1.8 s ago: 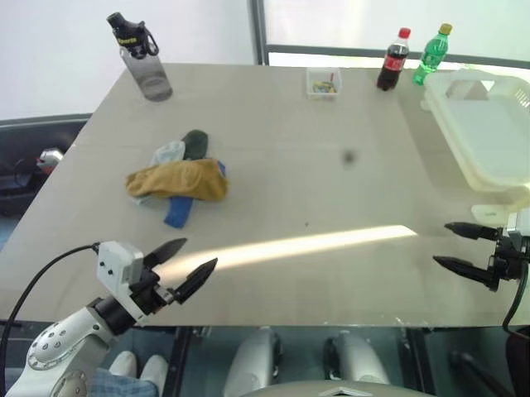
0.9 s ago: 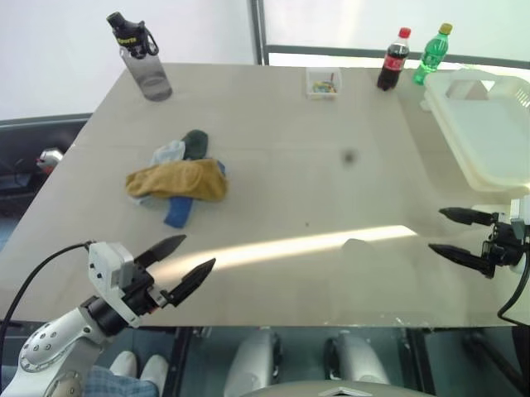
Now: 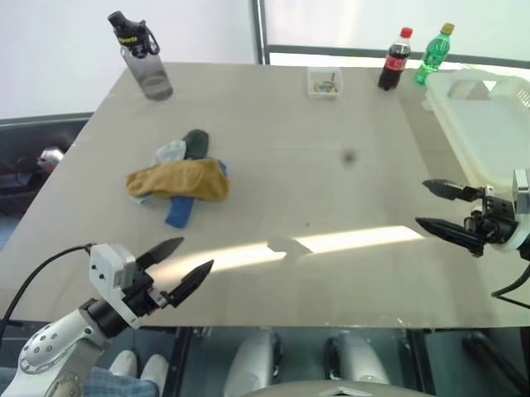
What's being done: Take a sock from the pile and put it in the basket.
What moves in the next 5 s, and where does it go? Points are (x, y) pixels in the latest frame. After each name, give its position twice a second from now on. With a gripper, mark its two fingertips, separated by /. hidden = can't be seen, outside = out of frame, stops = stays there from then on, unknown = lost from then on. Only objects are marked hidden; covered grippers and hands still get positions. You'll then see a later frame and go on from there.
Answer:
mustard yellow sock: (174, 176) (174, 176) (174, 176) (175, 176) (183, 173) (195, 170) (273, 181) (318, 190) (307, 193) (285, 195) (285, 198)
left gripper: (184, 237)/(214, 260) (170, 207)/(207, 218) (167, 186)/(207, 194) (181, 182)/(199, 186) (201, 180)/(206, 181) (222, 173)/(228, 175) (298, 189)/(302, 192) (342, 202)/(346, 205) (309, 205)/(312, 209) (258, 207)/(261, 210) (264, 215)/(267, 218)
right gripper: (422, 183)/(415, 218) (423, 186)/(416, 221) (424, 189)/(417, 225) (425, 193)/(417, 228) (425, 193)/(417, 228) (426, 193)/(417, 227) (428, 192)/(419, 227) stops

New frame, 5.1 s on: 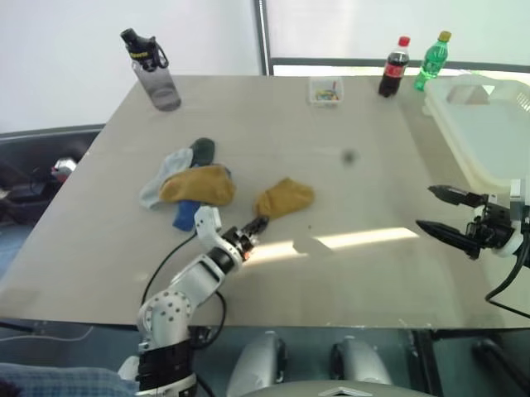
mustard yellow sock: (285, 198) (279, 195) (273, 202) (277, 209) (298, 222) (318, 235) (325, 238) stops
mustard yellow sock: (198, 185) (192, 184) (187, 184) (185, 184) (185, 184) (185, 184) (186, 183) (189, 182) (190, 181) (191, 179) (194, 179)
left gripper: (266, 216)/(268, 219) (257, 202)/(272, 205) (242, 215)/(257, 229) (238, 221)/(253, 238) (245, 221)/(260, 238) (252, 222)/(266, 238) (253, 220)/(267, 237) (246, 210)/(261, 224) (227, 185)/(251, 196) (220, 181)/(250, 191) (210, 188)/(222, 192)
right gripper: (427, 188)/(415, 221) (404, 190)/(390, 219) (338, 184)/(321, 210) (316, 195)/(302, 212) (334, 220)/(325, 231) (353, 245)/(348, 250) (368, 249)/(353, 259) (396, 212)/(378, 236) (417, 171)/(406, 208) (413, 175)/(404, 214) (412, 176)/(402, 214)

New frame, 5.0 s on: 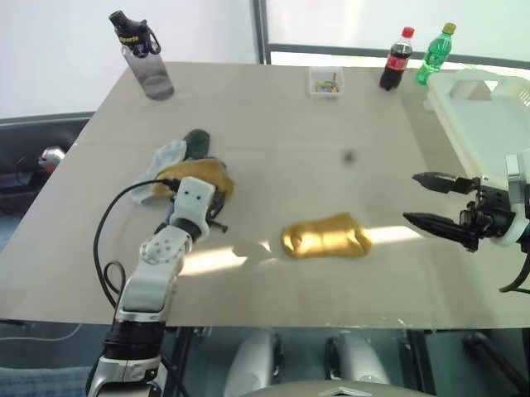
mustard yellow sock: (194, 179) (196, 178) (253, 180) (310, 182) (336, 187) (339, 188) (338, 188) stops
left gripper: (210, 188)/(222, 192) (219, 183)/(225, 185) (276, 178)/(281, 181) (332, 178)/(337, 181) (334, 170)/(353, 175) (284, 176)/(303, 178) (278, 180)/(292, 182) (285, 182)/(295, 184) (291, 184)/(298, 187) (296, 184)/(301, 187) (301, 183)/(303, 185)
right gripper: (412, 176)/(402, 214) (413, 175)/(403, 213) (415, 173)/(403, 209) (416, 171)/(403, 207) (406, 173)/(387, 202) (393, 183)/(371, 201) (384, 186)/(367, 199) (375, 188)/(366, 196) (367, 189)/(364, 193) stops

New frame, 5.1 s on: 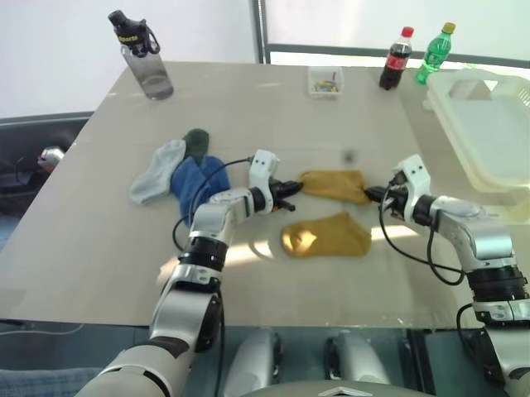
mustard yellow sock: (335, 186) (330, 193) (334, 194) (336, 219) (337, 231) (338, 233) (337, 233) (334, 233) stops
left gripper: (301, 183)/(303, 185) (291, 197)/(293, 199) (300, 192)/(302, 194) (300, 220)/(303, 222) (298, 234)/(300, 237) (297, 237)/(300, 239) (298, 233)/(301, 235) (297, 232)/(299, 235) (297, 237)/(299, 239) (293, 235)/(295, 238) (289, 232)/(291, 236)
right gripper: (367, 189)/(364, 192) (369, 184)/(367, 187) (368, 187)/(365, 189) (372, 202)/(370, 205) (374, 214)/(372, 217) (377, 218)/(374, 221) (375, 223)/(373, 227) (366, 223)/(363, 229) (349, 209)/(343, 222) (348, 219)/(342, 229) (348, 229)/(341, 237)

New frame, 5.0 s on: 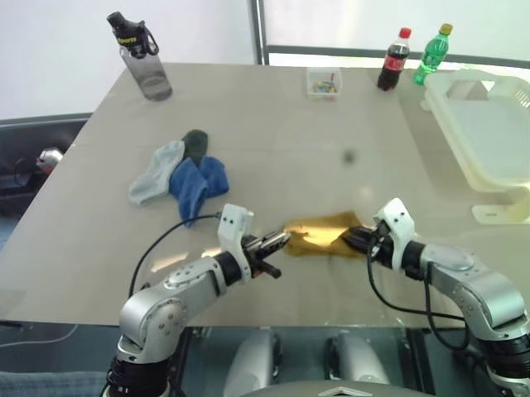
mustard yellow sock: (327, 237) (327, 237) (328, 237) (330, 237) (339, 239) (346, 240) stops
mustard yellow sock: (330, 234) (330, 234) (331, 235) (333, 235) (340, 237) (346, 237) stops
left gripper: (289, 232)/(291, 236) (290, 234)/(293, 238) (289, 231)/(291, 235) (309, 229)/(311, 233) (317, 222)/(319, 227) (328, 213)/(330, 217) (351, 223)/(353, 226) (360, 227)/(361, 230) (360, 233)/(361, 237) (332, 249)/(343, 266) (295, 208)/(307, 242)
right gripper: (348, 229)/(341, 237) (348, 230)/(341, 238) (349, 231)/(341, 240) (348, 232)/(340, 239) (351, 232)/(342, 240) (354, 229)/(346, 239) (384, 225)/(371, 236) (382, 216)/(363, 234) (364, 215)/(348, 233) (364, 227)/(343, 239) (361, 230)/(346, 241)

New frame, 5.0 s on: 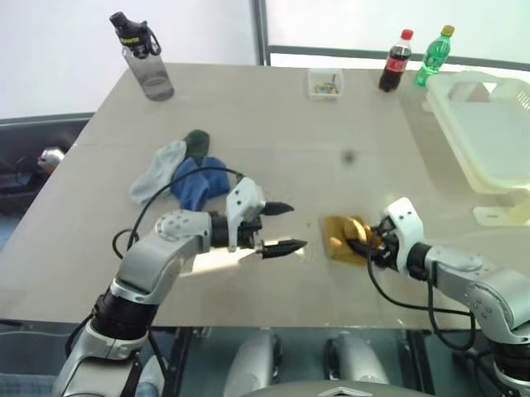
mustard yellow sock: (349, 241) (348, 241) (348, 241) (349, 244) (350, 245) (363, 229) (426, 161) (474, 149) (513, 139) (507, 143) (507, 143)
mustard yellow sock: (349, 239) (349, 239) (349, 240) (350, 242) (350, 243) (364, 228) (426, 160) (475, 147) (513, 137) (507, 141) (507, 141)
left gripper: (295, 208)/(307, 242) (285, 203)/(299, 238) (255, 171)/(277, 206) (244, 192)/(260, 231) (236, 193)/(251, 233) (231, 187)/(247, 227) (234, 181)/(249, 222) (238, 175)/(253, 215) (241, 170)/(257, 210) (242, 170)/(258, 210) (243, 174)/(258, 213)
right gripper: (361, 230)/(346, 241) (353, 237)/(346, 241) (353, 238)/(348, 242) (354, 242)/(349, 245) (354, 243)/(350, 246) (367, 227)/(363, 230) (428, 160)/(425, 162) (476, 145)/(474, 148) (515, 132)/(513, 136) (504, 131)/(499, 139) (507, 122)/(497, 141)

